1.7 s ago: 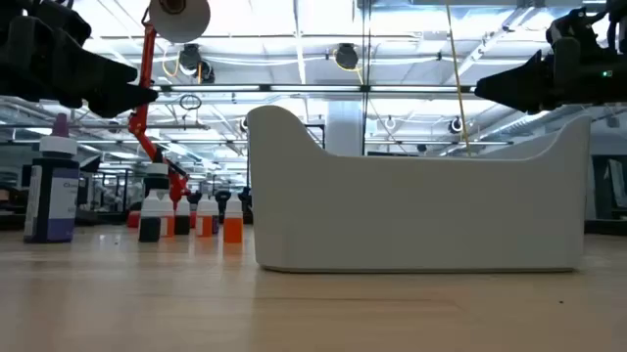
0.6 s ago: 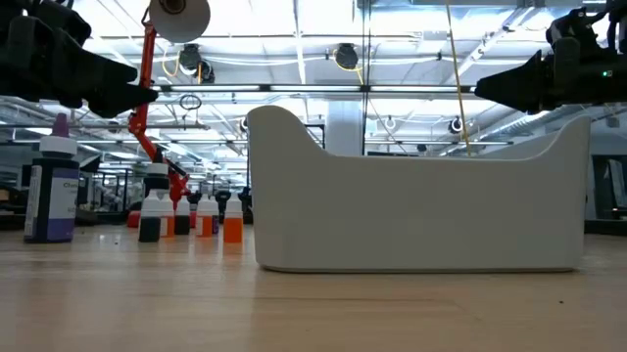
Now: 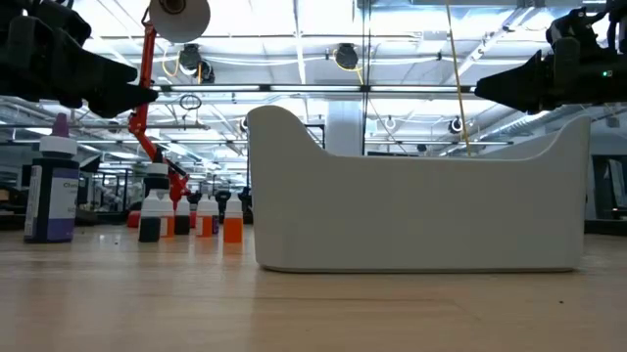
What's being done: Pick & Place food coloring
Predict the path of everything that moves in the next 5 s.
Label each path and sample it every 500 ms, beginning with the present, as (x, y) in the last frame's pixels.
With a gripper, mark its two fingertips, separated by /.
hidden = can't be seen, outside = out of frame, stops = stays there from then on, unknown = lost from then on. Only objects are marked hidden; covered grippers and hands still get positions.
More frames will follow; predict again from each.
robot's right gripper: (482, 95)/(482, 101) (482, 95)/(482, 101) (482, 95)/(482, 101) (482, 84)/(482, 102) (507, 51)/(490, 73) (489, 136)/(481, 146) (486, 207)/(479, 203) (484, 221)/(478, 217) (481, 232)/(475, 228) (476, 228)/(471, 225) (475, 227)/(473, 226)

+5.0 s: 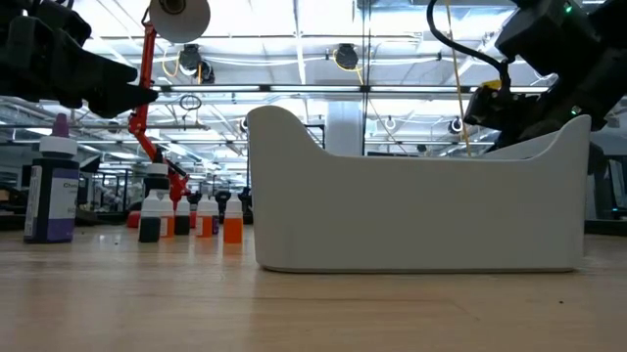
white plastic caddy: (418, 199) (418, 199) (418, 199) (418, 199) (418, 199) (409, 200) (400, 200) stops
small orange food coloring bottle: hidden (456, 123) (380, 119) (304, 114) hidden hidden hidden hidden hidden hidden hidden
robot's right gripper: (475, 227)/(473, 226) (459, 154)/(457, 154) (388, 71)/(385, 73) (288, 160)/(287, 159) (297, 209)/(298, 208) (307, 229)/(308, 228) (300, 213)/(303, 210) (380, 113)/(376, 116) (442, 178)/(441, 175) (435, 205)/(434, 200) (422, 223)/(422, 217)

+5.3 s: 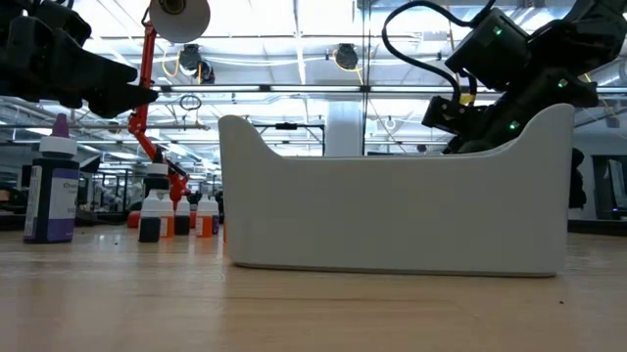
robot's right gripper: (423, 224)/(422, 218) (423, 223)/(422, 219) (421, 225)/(421, 220) (421, 232)/(421, 230) (417, 229)/(417, 224) (414, 227)/(415, 223) (409, 223)/(410, 219) (411, 224)/(412, 220) (417, 220)/(418, 216) (412, 216)/(413, 213) (410, 221)/(412, 218)

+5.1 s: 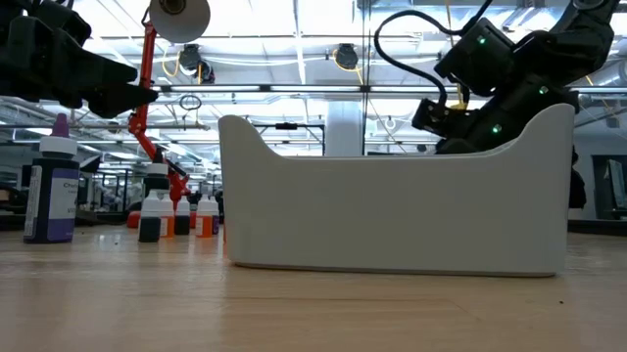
small black food coloring bottle: hidden hidden hidden hidden hidden (373, 70) (321, 100) (304, 157) hidden hidden hidden
robot's right gripper: (408, 220)/(410, 217) (411, 223)/(412, 219) (412, 223)/(413, 220) (409, 219)/(409, 218) (402, 181)/(402, 181) (385, 47)/(383, 50) (314, 115)/(312, 116) (298, 191)/(297, 190) (312, 216)/(311, 215) (317, 224)/(315, 221) (318, 225)/(314, 220)

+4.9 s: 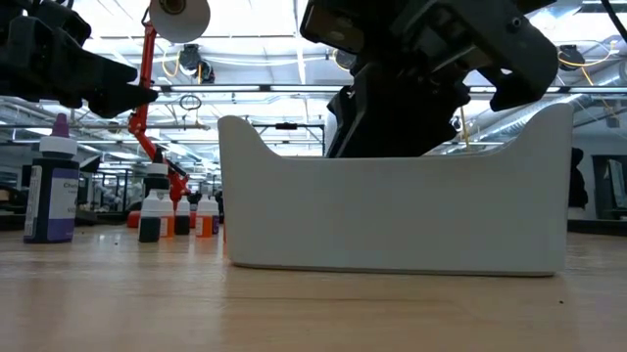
robot's right gripper: (318, 225)/(314, 221) (341, 129)/(333, 135) (444, 125)/(443, 122) (454, 189)/(456, 186) (443, 203)/(446, 200) (439, 217)/(442, 213) (438, 218)/(441, 215) (432, 215)/(436, 212) (432, 220)/(436, 217) (432, 220)/(435, 218) (429, 216)/(430, 215)

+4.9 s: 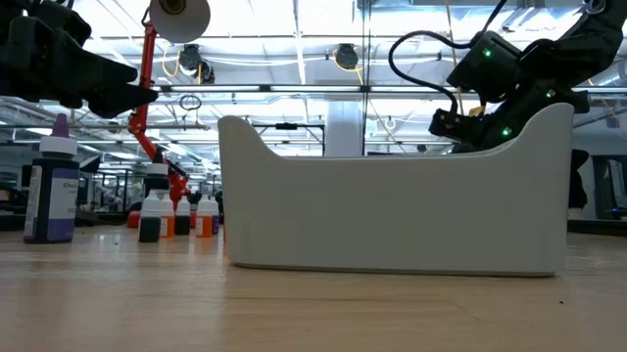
small dark blue food coloring bottle: hidden hidden (409, 86) (360, 77) (338, 170) hidden hidden hidden hidden hidden hidden
robot's right gripper: (432, 218)/(433, 217) (423, 194)/(424, 194) (409, 83)/(408, 85) (346, 70)/(344, 73) (329, 188)/(328, 187) (321, 219)/(320, 218) (322, 229)/(321, 227) (321, 227)/(319, 222) (351, 152)/(347, 153) (415, 130)/(413, 127) (423, 184)/(426, 182)

